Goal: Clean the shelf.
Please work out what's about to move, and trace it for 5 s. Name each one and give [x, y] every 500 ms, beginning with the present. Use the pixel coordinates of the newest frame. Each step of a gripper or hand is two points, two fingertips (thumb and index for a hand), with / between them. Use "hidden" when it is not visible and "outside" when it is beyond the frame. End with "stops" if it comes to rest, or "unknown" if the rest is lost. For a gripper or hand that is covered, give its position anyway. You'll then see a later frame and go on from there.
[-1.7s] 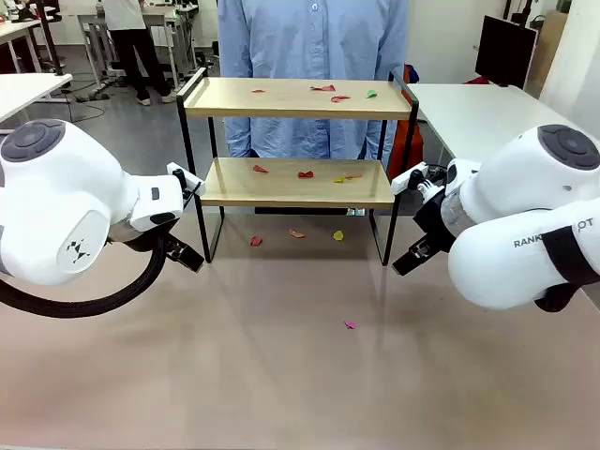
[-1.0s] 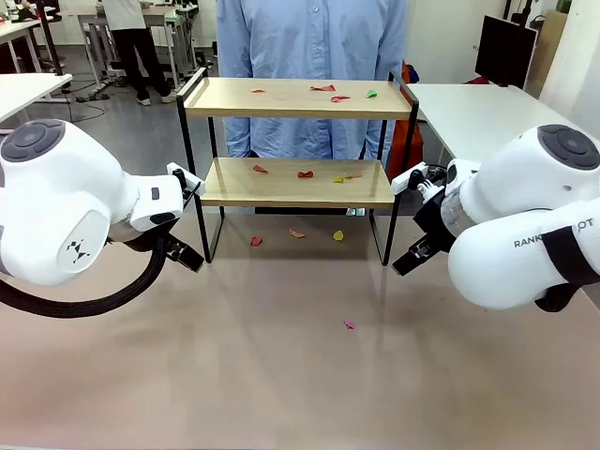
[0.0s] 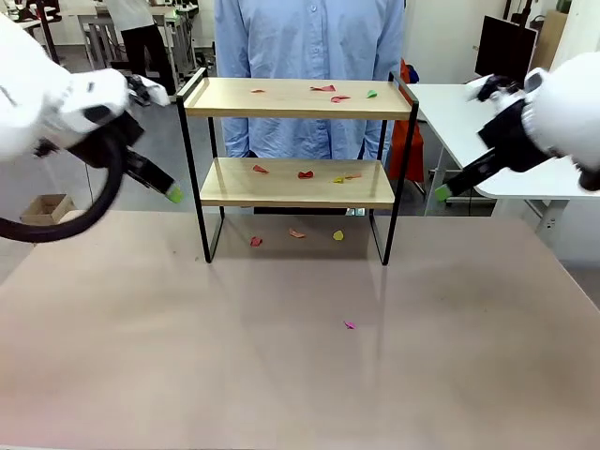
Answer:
teal microfiber duster: hidden hidden hidden hidden hidden hidden hidden hidden [381, 161] [406, 140] [448, 105]
human hand on the right: outside outside outside outside outside outside outside outside [389, 175]/[394, 189] [416, 149]/[420, 169] [462, 105]/[464, 134]
robot's left gripper: [180, 202]/[155, 186] [113, 193]/[118, 172] [117, 199]/[121, 179] [101, 174]/[110, 160] [81, 174]/[94, 156] [91, 195]/[103, 170] [100, 188]/[109, 164] stops
robot's right gripper: [462, 181]/[435, 196] [482, 182]/[475, 203] [480, 181]/[471, 202] [481, 170]/[477, 185] [489, 159]/[493, 175] [488, 170]/[492, 189] stops

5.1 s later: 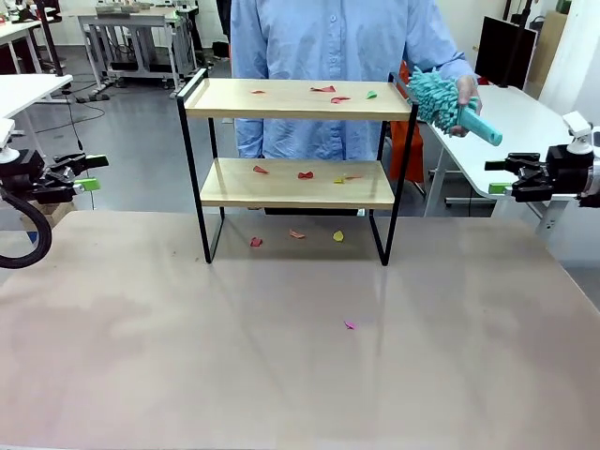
teal microfiber duster: [447, 104] [447, 106] [445, 105] [439, 104] [435, 104] stops
human hand on the left: [261, 201]/[256, 210] [261, 202]/[256, 212] [256, 201]/[251, 211] [249, 201]/[245, 210] stops
human hand on the right: [462, 104]/[463, 134] [462, 106]/[462, 137] [460, 106]/[460, 138] [454, 104]/[453, 136] [449, 106]/[448, 137] stops
robot's right gripper: [484, 169]/[489, 188] [484, 169]/[489, 188] [484, 169]/[489, 188] [516, 144]/[517, 159] [569, 98]/[553, 102] [534, 78]/[505, 81] [546, 80]/[517, 81] [524, 81]/[486, 81] [491, 106]/[448, 108] [483, 126]/[441, 130] [459, 141]/[451, 142]

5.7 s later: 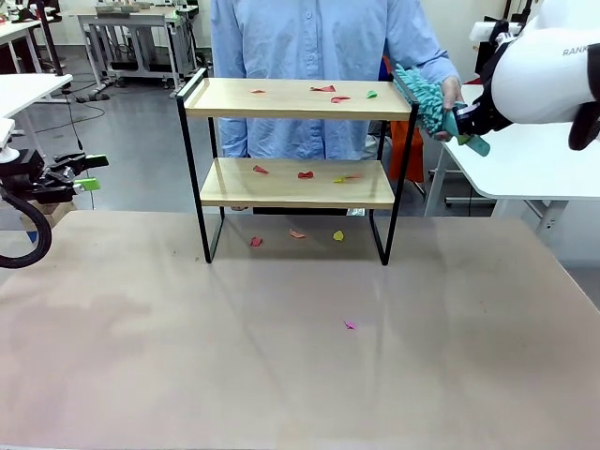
teal microfiber duster: [434, 108] [439, 115] [442, 119] [442, 119] [463, 130] [498, 170] [509, 232] [482, 278] [473, 289] stops
human hand on the left: [246, 202]/[242, 210] [246, 202]/[242, 210] [246, 202]/[242, 210] [246, 202]/[242, 211] [247, 201]/[243, 210] [247, 200]/[244, 209] outside outside outside outside [289, 110]/[281, 116]
human hand on the right: [447, 109]/[446, 140] [422, 154]/[425, 172] [407, 182]/[412, 191] outside outside outside outside outside outside outside outside
robot's right gripper: [466, 141]/[460, 141] [473, 144]/[467, 144] [470, 146]/[464, 146] [470, 146]/[464, 146] [489, 153]/[482, 153] [580, 175]/[574, 177] outside [580, 238]/[582, 243] [575, 244]/[578, 249] stops

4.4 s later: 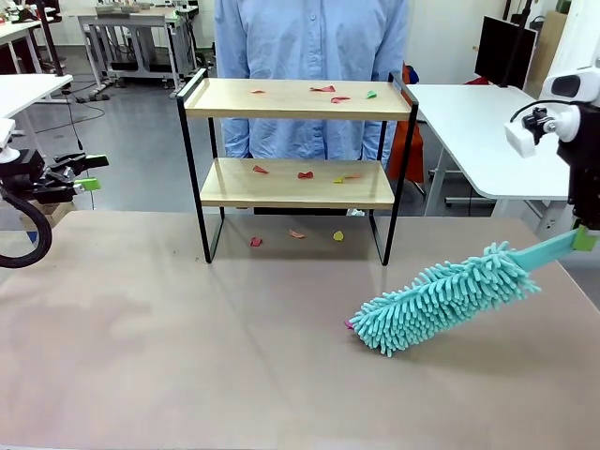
teal microfiber duster: [473, 289] [473, 289] [473, 289] [473, 289] [473, 289] [473, 289] [473, 289] [471, 286] [453, 255] [410, 173] [378, 134]
human hand on the left: outside [282, 126]/[275, 134] [309, 67]/[299, 67] [311, 79]/[299, 82] [312, 69]/[301, 68] [312, 72]/[302, 74] [312, 75]/[304, 80] [312, 72]/[303, 74] [311, 77]/[303, 81] [311, 66]/[304, 66] [308, 74]/[300, 75]
robot's right gripper: [575, 244]/[578, 248] [575, 244]/[578, 248] [575, 244]/[578, 248] [575, 244]/[578, 248] [575, 244]/[578, 248] [575, 244]/[578, 248] [575, 244]/[578, 248] [575, 244]/[578, 248] [571, 222]/[573, 227] [548, 159]/[548, 161] [506, 146]/[503, 146]

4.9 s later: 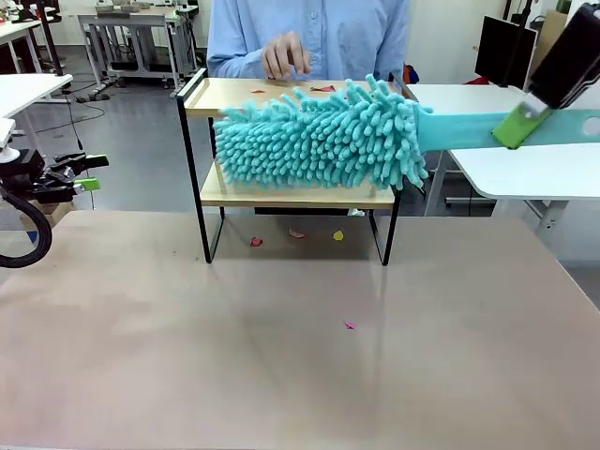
teal microfiber duster: [380, 135] [373, 129] [277, 61] [227, 43] [222, 54] [216, 61] [212, 68] [232, 78] [278, 79] [325, 80] [362, 77]
human hand on the left: [307, 72]/[300, 73] [309, 81]/[301, 84] outside [283, 156]/[276, 168] outside outside outside outside outside outside outside
robot's right gripper: [502, 141]/[499, 141] [492, 138]/[488, 138] [329, 68]/[319, 66] [246, 59]/[235, 56] [220, 72]/[210, 70] [203, 74]/[194, 72] [205, 78]/[195, 76] [208, 103]/[199, 102] [213, 101]/[204, 99] [302, 96]/[294, 94] [404, 114]/[396, 113]

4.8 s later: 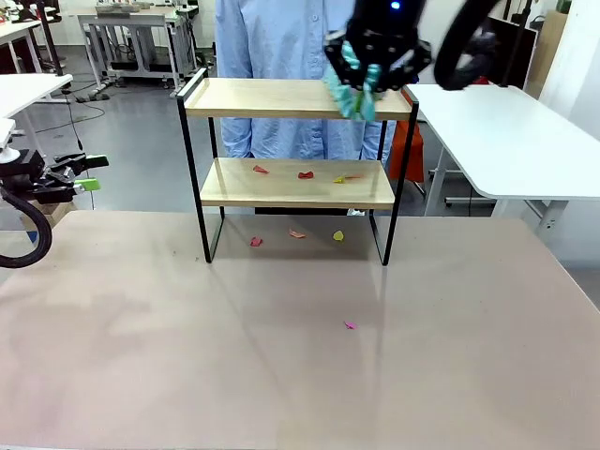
teal microfiber duster: [353, 81] [374, 72] [395, 63] [395, 65] [356, 103] [343, 166] [368, 267] [377, 296] [382, 313] stops
pinkish-red paper scrap: hidden hidden hidden [409, 122] [420, 188] [427, 228] stops
robot's right gripper: [369, 109]/[360, 108] [425, 109]/[416, 108] [415, 108]/[407, 107] [430, 56]/[421, 54] [394, 68]/[386, 66] [447, 162]/[444, 163] [465, 246]/[464, 250] [482, 291]/[482, 295] stops

